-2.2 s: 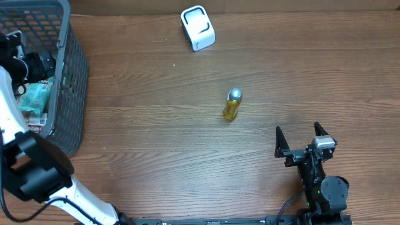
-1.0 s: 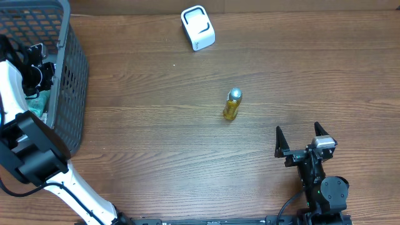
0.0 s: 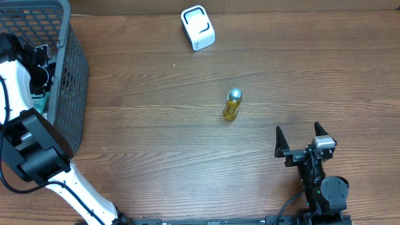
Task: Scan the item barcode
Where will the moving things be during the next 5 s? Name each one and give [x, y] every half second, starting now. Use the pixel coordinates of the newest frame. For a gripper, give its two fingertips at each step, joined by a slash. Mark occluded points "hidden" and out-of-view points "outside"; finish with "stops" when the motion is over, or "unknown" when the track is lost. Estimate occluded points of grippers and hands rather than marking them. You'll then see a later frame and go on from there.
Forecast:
small cup with teal and white top: hidden hidden [56, 50] [138, 91] [182, 98] [198, 96] [200, 102] stops
robot's left gripper: [55, 85]/[71, 80] [11, 57]/[30, 48] [39, 57]/[60, 47] [130, 83]/[151, 82] [177, 90]/[195, 92] [190, 90]/[207, 92] [196, 98]/[213, 100] [192, 102]/[212, 104] [187, 103]/[213, 106] [168, 82]/[198, 84] [120, 82]/[155, 85]

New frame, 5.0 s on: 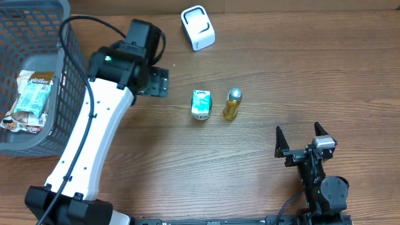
beige and brown snack bag: [29, 103] [29, 103] [29, 103] [29, 103] [29, 103] [29, 103] [29, 103] [29, 103] [31, 104] [35, 89] [12, 43]
flat teal packet: [34, 99] [34, 99] [34, 99] [34, 99] [34, 99] [34, 99] [34, 99] [34, 99] [34, 100] [32, 76] hidden
robot's left gripper: [120, 82]/[155, 85] [79, 60]/[118, 56] [4, 42]/[49, 32] outside/[10, 44] outside/[12, 69] [6, 95]/[41, 90] [17, 98]/[50, 96] [21, 105]/[54, 103] [30, 106]/[40, 105] [26, 85]/[35, 83] outside/[0, 31]

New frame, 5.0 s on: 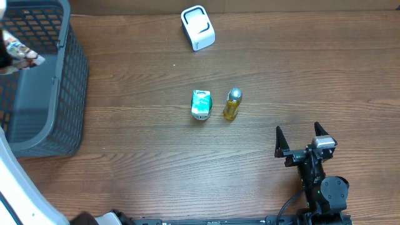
beige and brown snack bag: [12, 43] [103, 60] [153, 105] [156, 111] [154, 113] stops
flat teal packet: hidden [86, 49] [152, 95] [159, 104] [159, 108] stops
robot's left gripper: outside/[0, 31] [93, 67]/[103, 65] [145, 103]/[154, 102] [150, 111]/[159, 110] [146, 114]/[166, 112] [139, 108]/[167, 104] [125, 83]/[157, 76] stops

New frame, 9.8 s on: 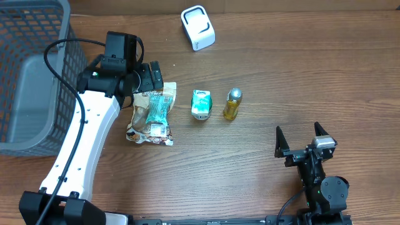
robot's left gripper: [125, 83]/[157, 76] [125, 83]/[157, 76] [125, 83]/[157, 76] [125, 83]/[157, 76] [100, 85]/[131, 72] [83, 89]/[112, 73] stops

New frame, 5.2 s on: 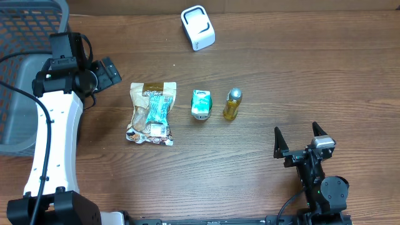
robot's right gripper: [279, 129]/[312, 123] [277, 129]/[308, 125] [292, 130]/[326, 126] [298, 117]/[335, 120] [275, 104]/[296, 107] [248, 102]/[272, 108] [240, 83]/[270, 94] [234, 74]/[264, 85] [221, 85]/[250, 95] [228, 96]/[247, 103] [229, 97]/[246, 103]

